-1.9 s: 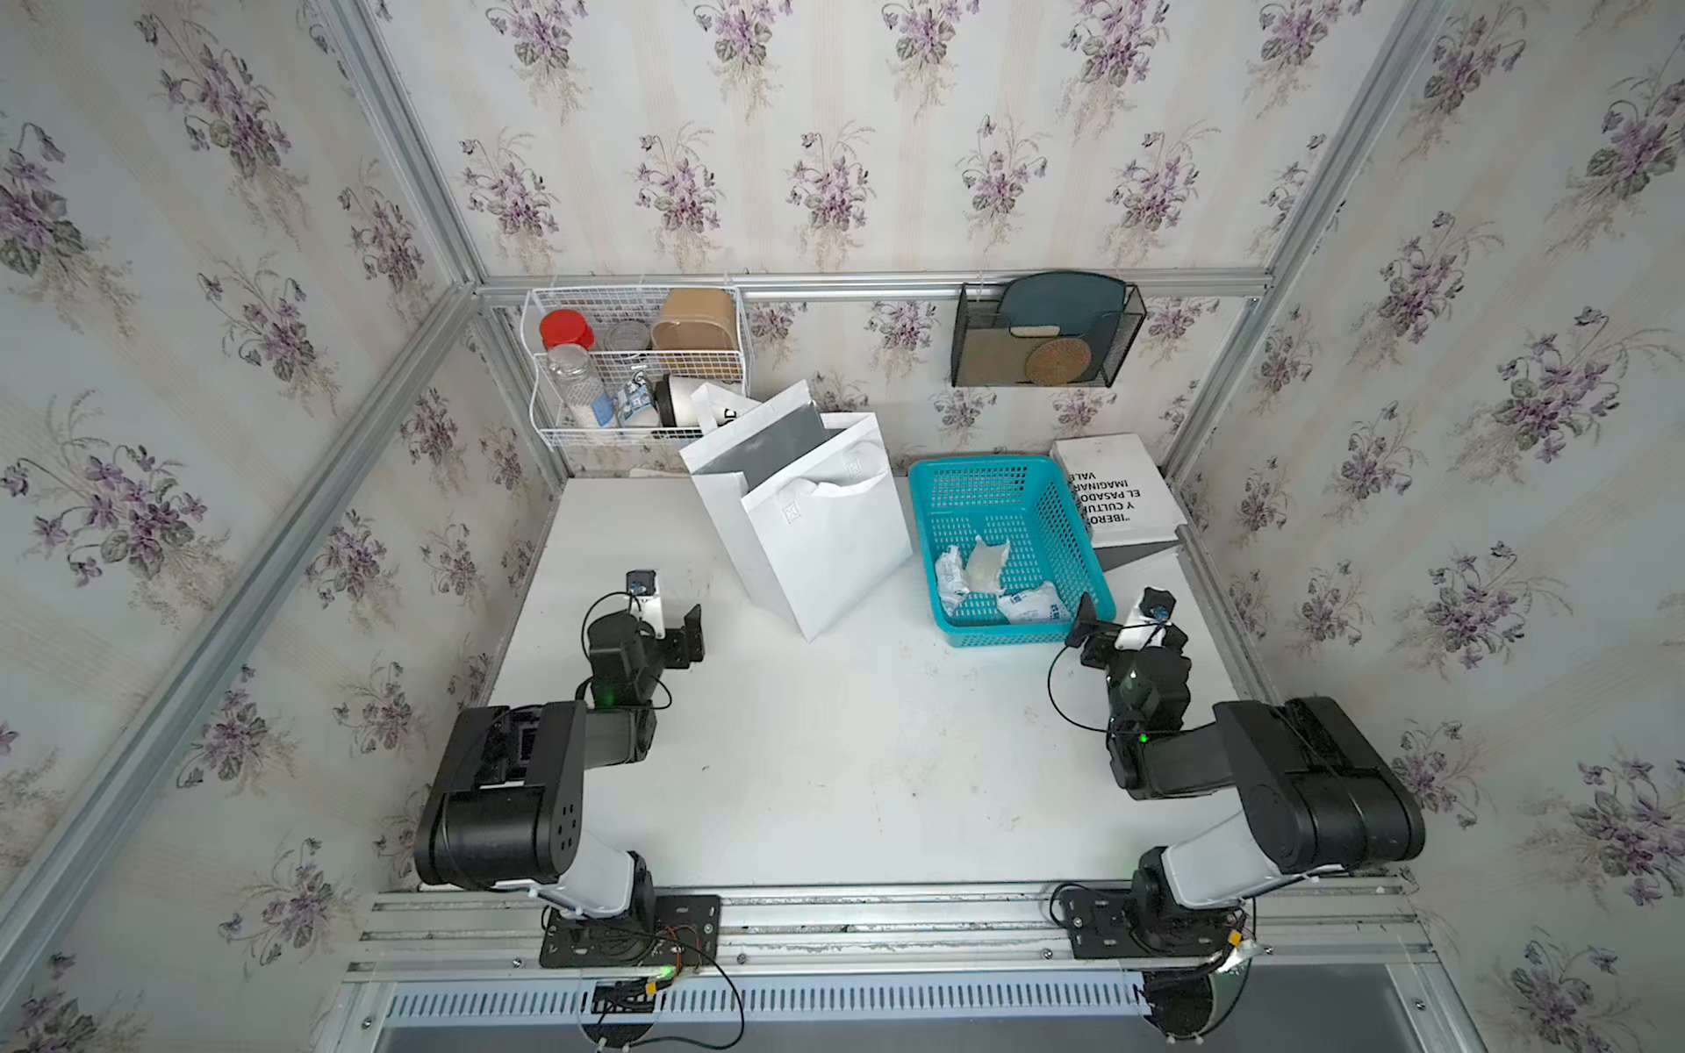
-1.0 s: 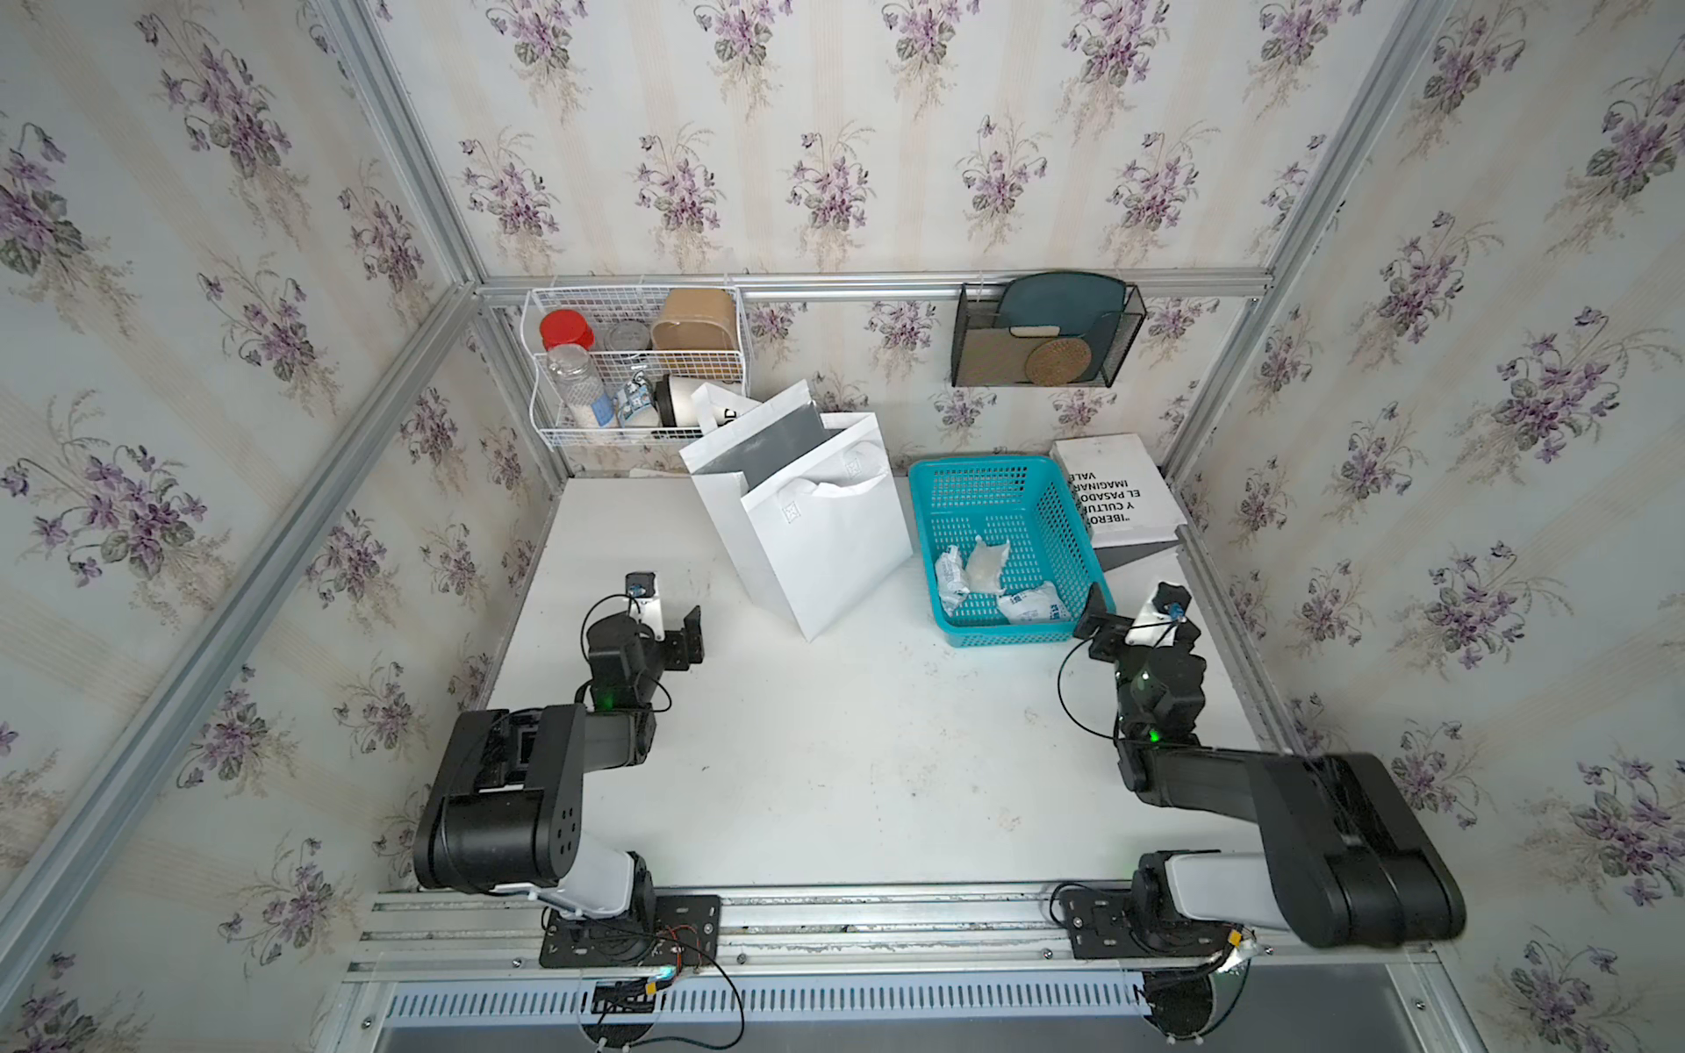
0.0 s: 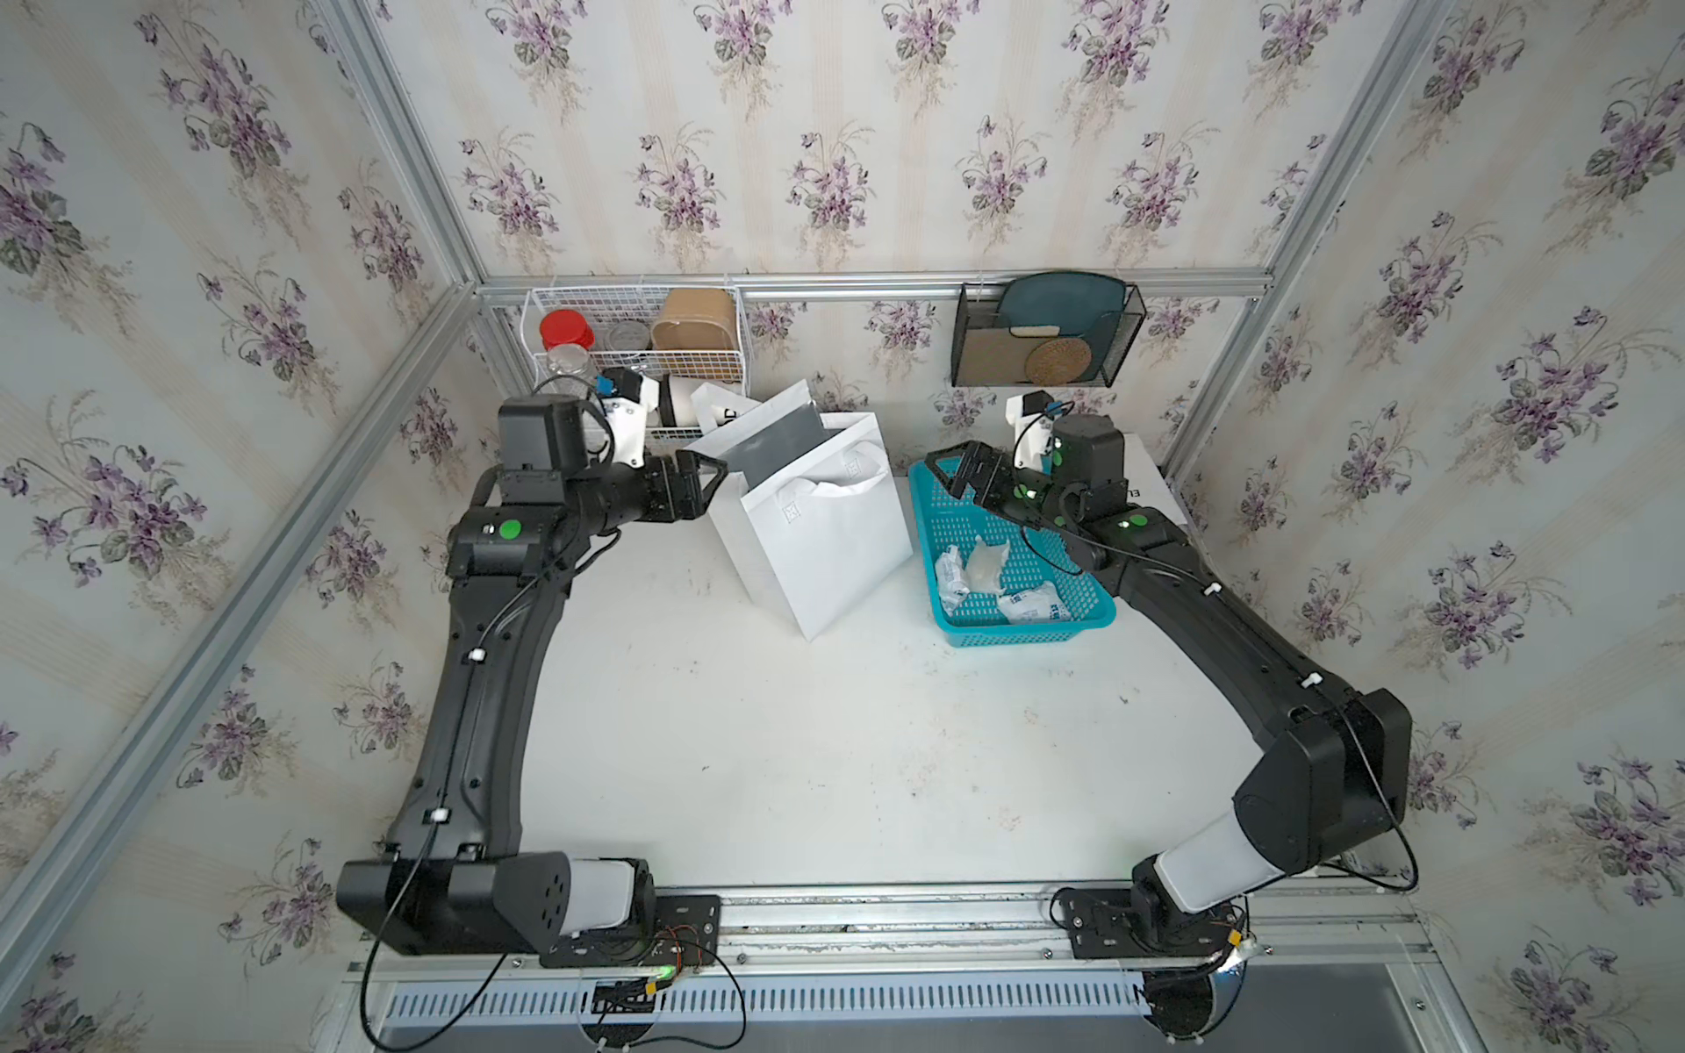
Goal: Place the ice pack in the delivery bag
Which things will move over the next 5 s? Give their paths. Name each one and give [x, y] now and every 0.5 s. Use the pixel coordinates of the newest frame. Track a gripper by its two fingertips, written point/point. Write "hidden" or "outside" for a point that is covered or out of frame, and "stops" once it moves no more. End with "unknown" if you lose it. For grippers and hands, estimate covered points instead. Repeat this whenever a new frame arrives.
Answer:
white delivery bag: [800, 511] [802, 514] [805, 517] [813, 540] [822, 607] [824, 672] [834, 681] [845, 664] [856, 642] stops
white ice pack: [987, 566] [987, 566] [987, 566] [987, 566] [987, 566] [985, 568] [987, 578] [1004, 538] [1027, 479] [938, 516] [895, 540]
robot's left gripper: [674, 467]/[724, 467] [757, 443]/[796, 446] [794, 462]/[815, 465] [834, 516]/[834, 517] [815, 585]/[815, 586] [803, 667]/[803, 668] [821, 672]/[821, 674] [847, 657]/[846, 659] stops
robot's right gripper: [928, 459]/[971, 479] [942, 468]/[983, 489] [948, 469]/[990, 489] [956, 462]/[998, 482] [977, 513]/[1018, 530] [974, 549]/[1018, 564] [970, 557]/[998, 567] [1013, 486]/[1033, 495] [1024, 441]/[1037, 449] [901, 490]/[915, 491] [859, 538]/[878, 534]

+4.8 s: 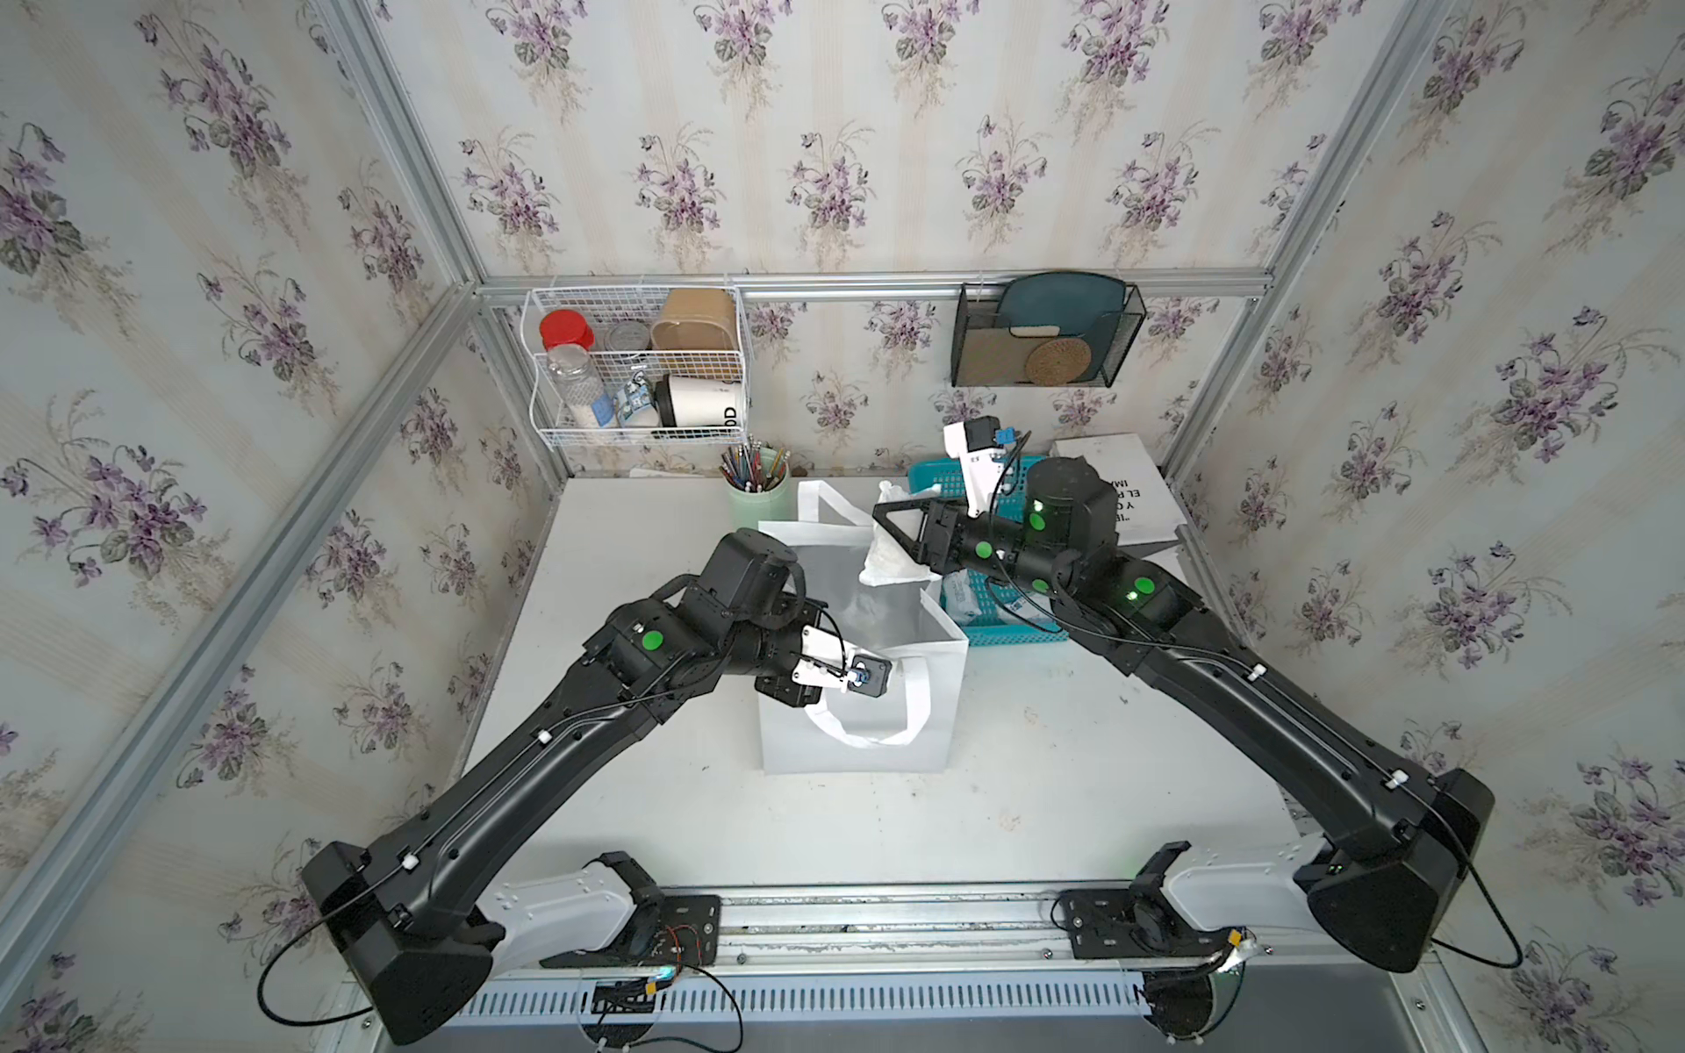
white ice pack with blue print: [961, 595] [961, 595] [961, 595] [961, 595] [963, 597] [964, 596] [978, 550] [977, 503] [888, 563] [871, 584] hidden
robot's right gripper: [875, 511]/[891, 510] [848, 565]/[869, 559] [856, 578]/[887, 567] [909, 528]/[944, 515] [956, 572]/[994, 582] [942, 595]/[977, 601] [956, 582]/[981, 585] [957, 476]/[979, 474] [862, 564]/[882, 551] [861, 588]/[885, 572] [864, 578]/[896, 554]

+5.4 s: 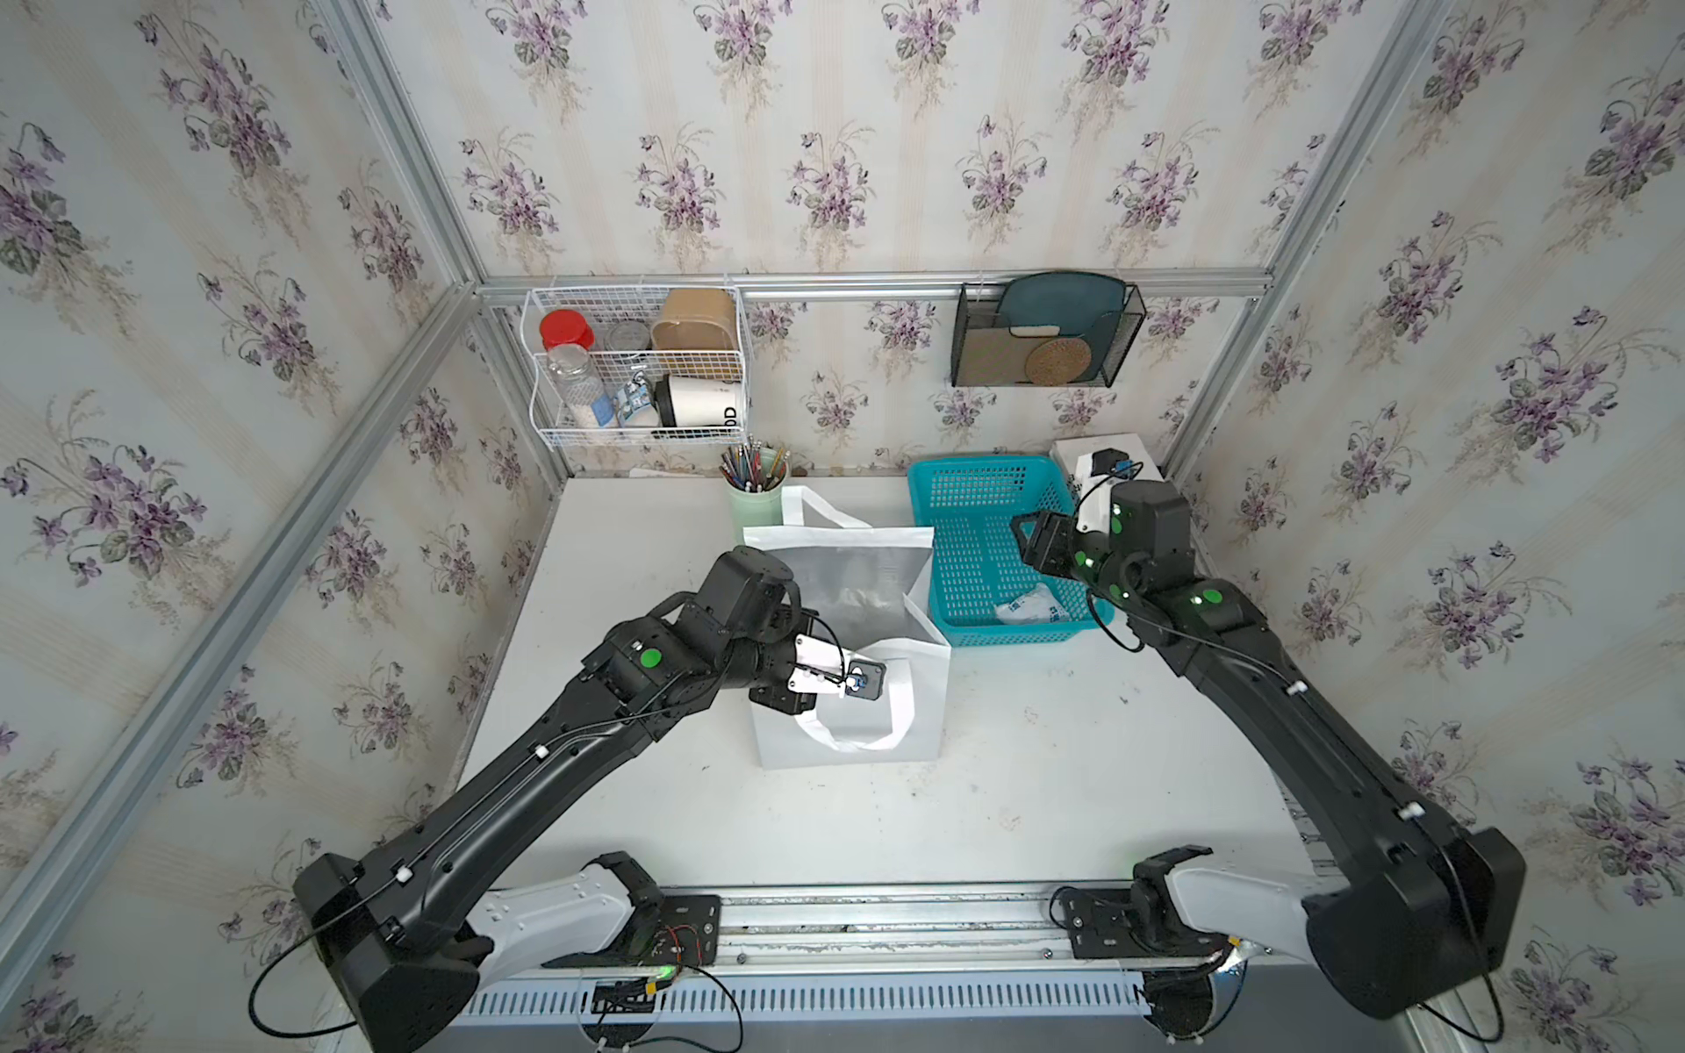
white ice pack with blue print: [1032, 605] [1030, 607] [1024, 607] [1018, 603] [1002, 498] [942, 515] [880, 578] [842, 616] hidden hidden hidden
robot's left gripper: [841, 654]/[841, 656] [839, 657]/[839, 659] [836, 656]/[836, 658] [837, 654]/[837, 656] [840, 651]/[839, 653] [840, 649]/[840, 651] [840, 649]/[840, 651] [841, 648]/[841, 650] [839, 656]/[839, 657] [839, 649]/[836, 681] [831, 585]/[849, 639]
robot's right gripper: [1012, 522]/[1046, 530] [1003, 584]/[1051, 601] [1010, 611]/[1061, 624] [998, 594]/[1035, 604] [1000, 477]/[1033, 492] [868, 526]/[895, 517] [845, 571]/[877, 556] [842, 584]/[884, 559] [913, 554]/[972, 526] [911, 556]/[963, 543] [913, 555]/[960, 545]

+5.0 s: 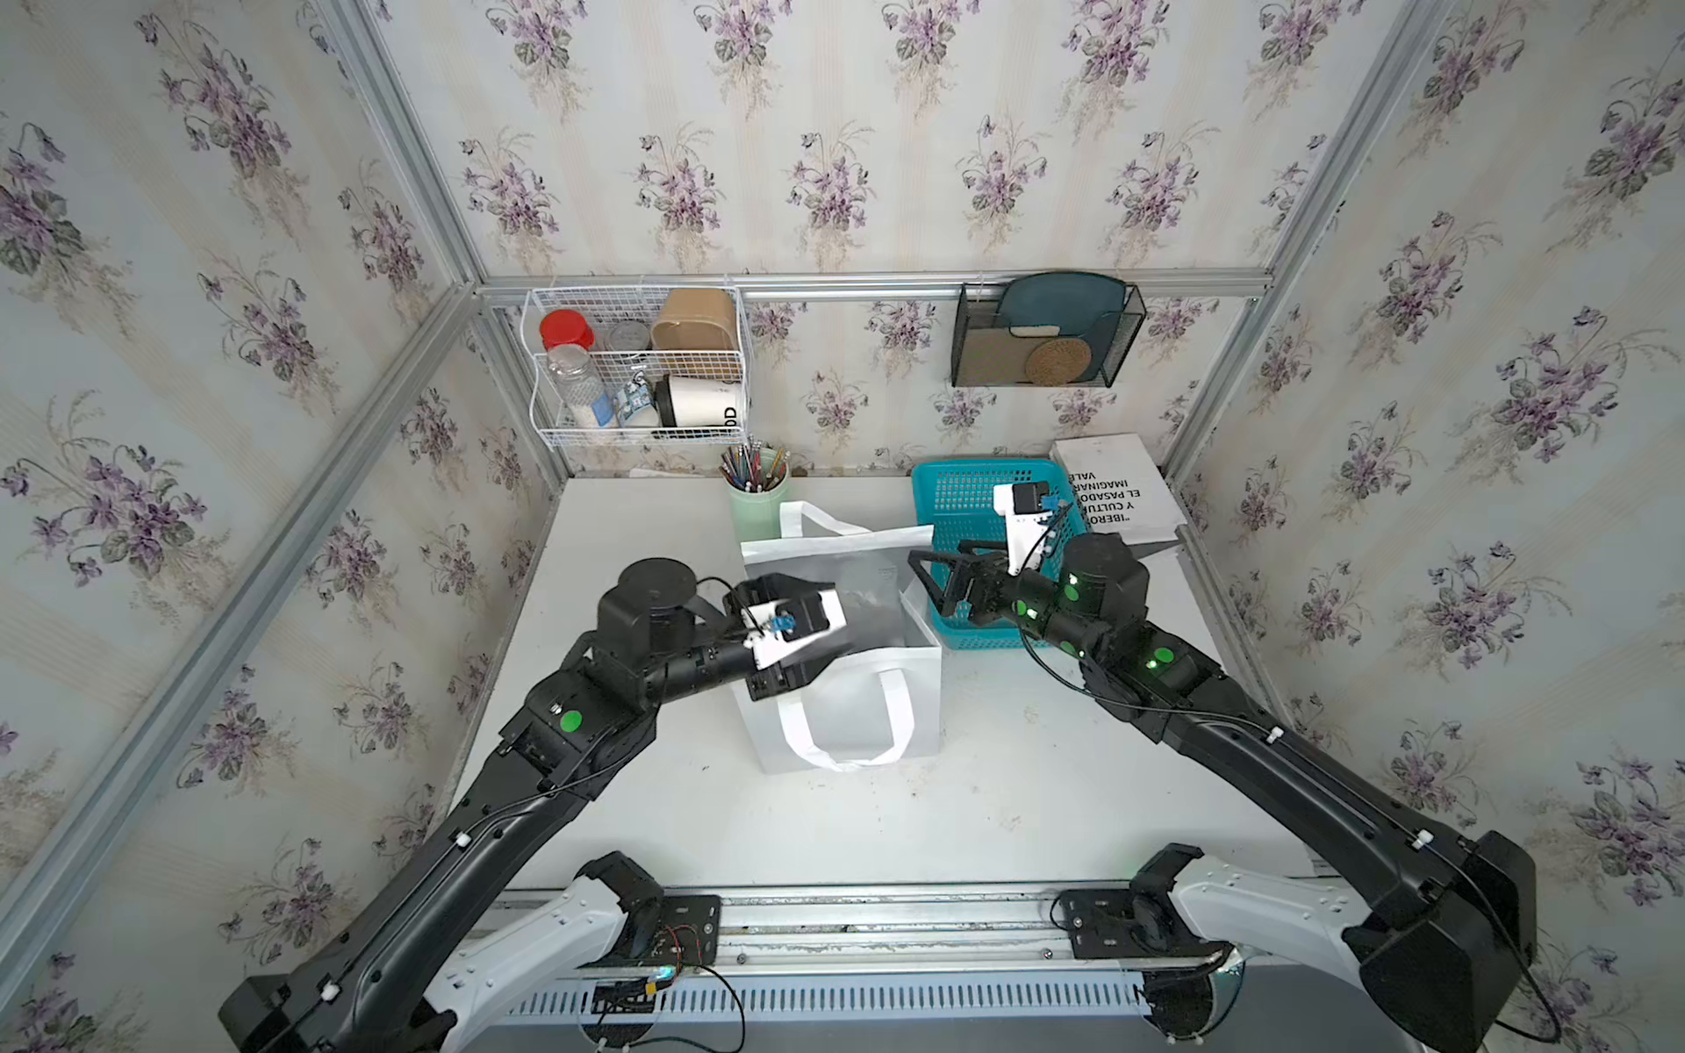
robot's left gripper: [831, 585]/[849, 639] [736, 552]/[772, 564] [725, 564]/[751, 576] [725, 550]/[743, 572] [741, 543]/[746, 565] [753, 556]/[755, 574] [758, 560]/[759, 570] [748, 556]/[751, 576] [725, 555]/[731, 586] [749, 557]/[752, 582] [762, 557]/[764, 575]
robot's right gripper: [913, 555]/[960, 545] [916, 544]/[964, 538] [909, 546]/[959, 530] [899, 543]/[945, 518] [892, 540]/[937, 510] stops

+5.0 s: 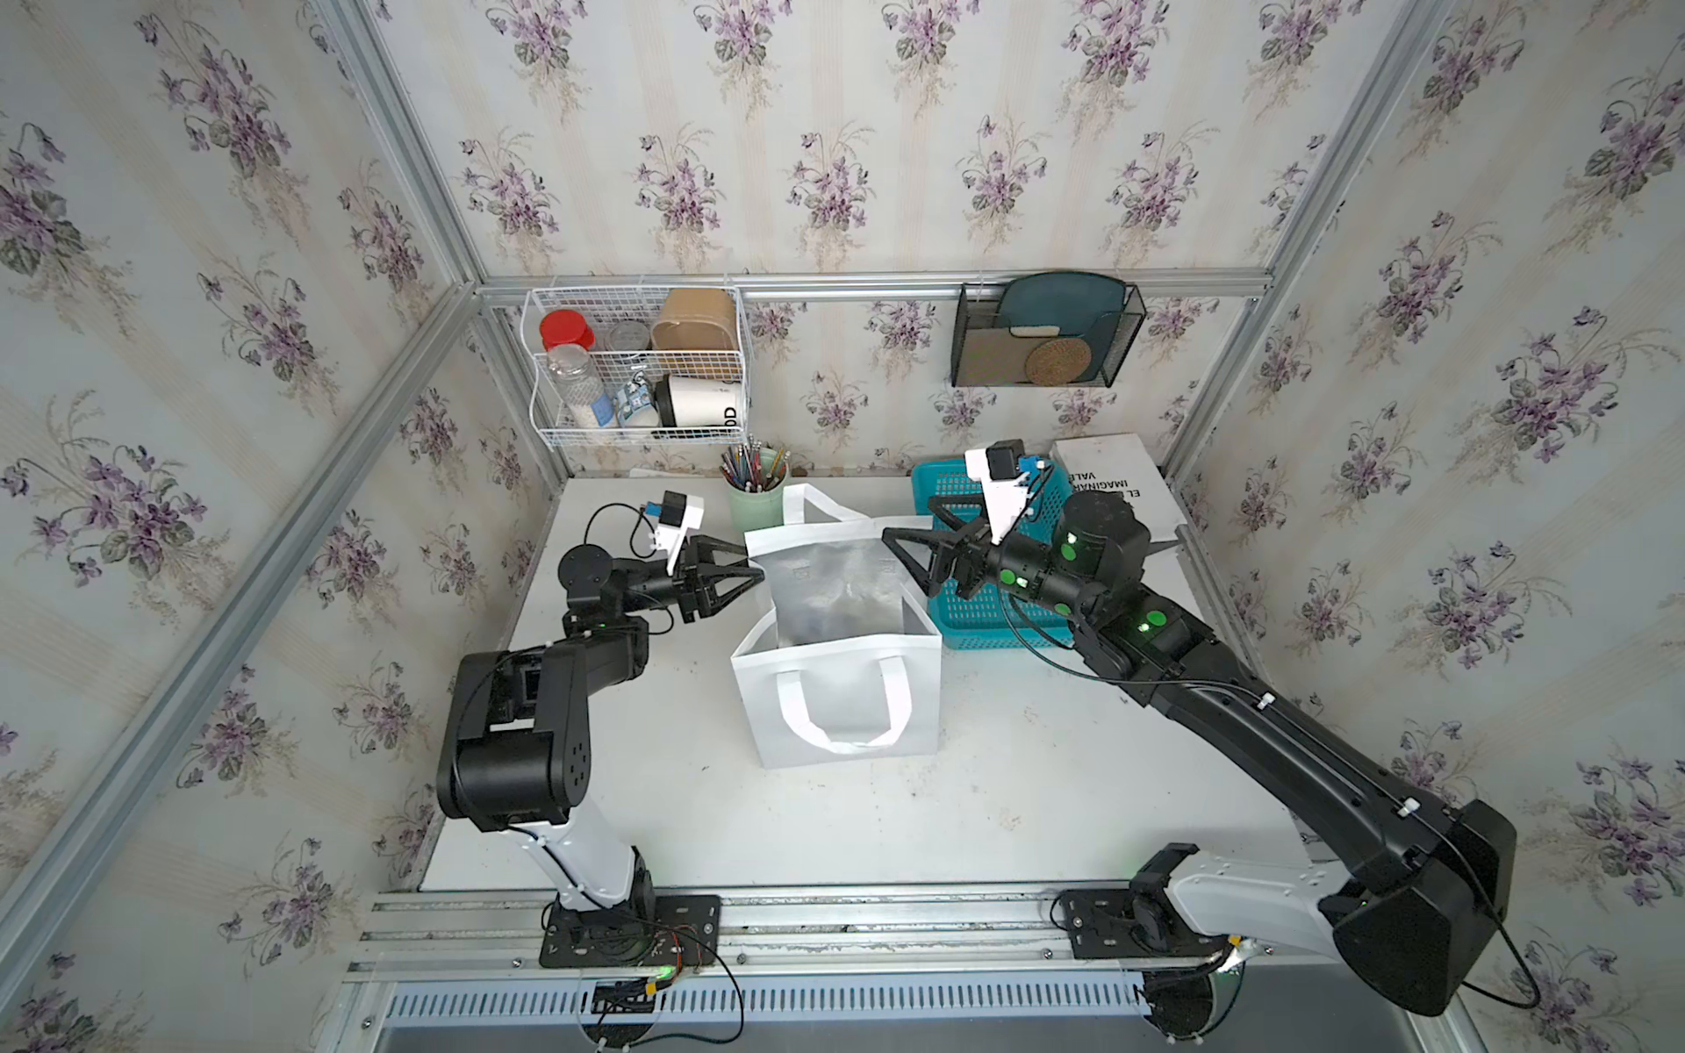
white delivery bag: [840, 640] [836, 638] [844, 647] [859, 664] stops
robot's right gripper: [885, 533]/[929, 503] [876, 538]/[920, 507] [870, 541]/[916, 504] [846, 585]/[874, 511] [820, 589]/[828, 543] [813, 568]/[813, 567] [813, 575]/[813, 572] [811, 578]/[812, 575] [811, 579]/[812, 577] [811, 577]/[812, 574] [853, 536]/[876, 494]

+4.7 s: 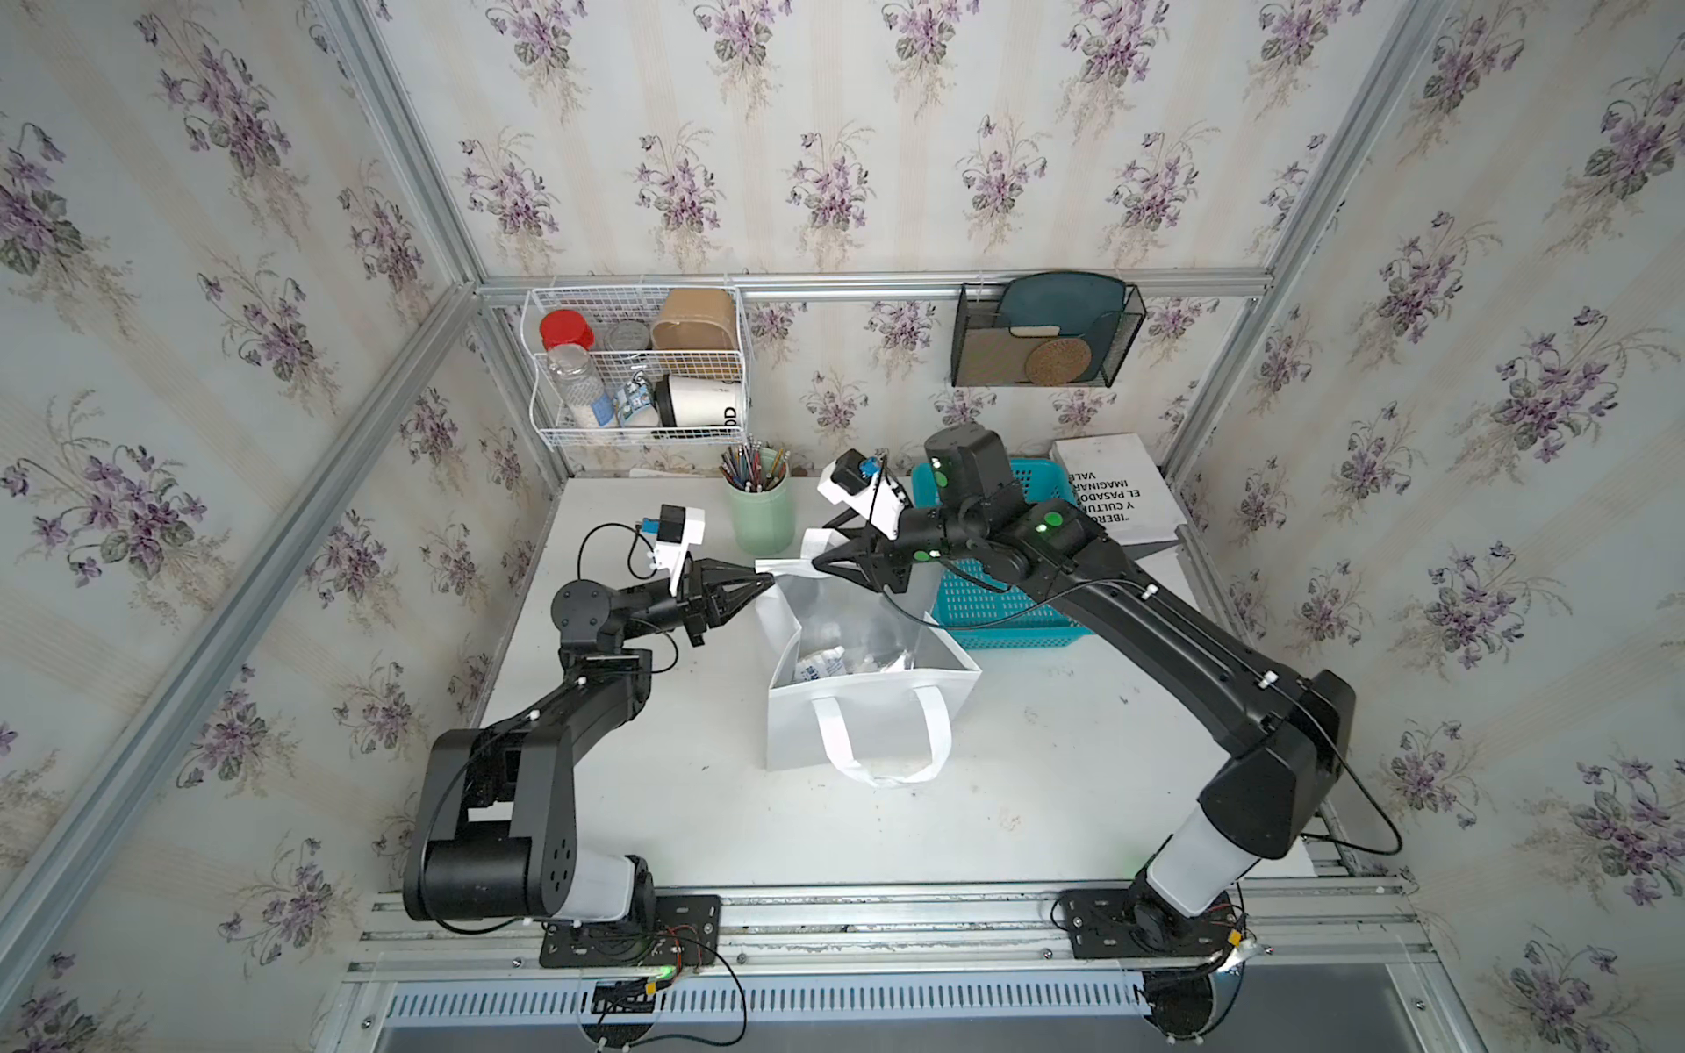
robot's left gripper: [773, 577]/[773, 578] [777, 558]/[778, 559] [782, 576]/[783, 577] [785, 586]/[785, 587] [803, 595]/[803, 596] stops
robot's right gripper: [815, 563]/[827, 531] [789, 563]/[795, 543] [777, 588]/[779, 577] [793, 581]/[797, 564] [794, 594]/[799, 571] [794, 593]/[800, 573] [800, 583]/[808, 564] [796, 594]/[803, 574] [801, 575]/[807, 563] [807, 598]/[812, 587] [800, 598]/[807, 582]

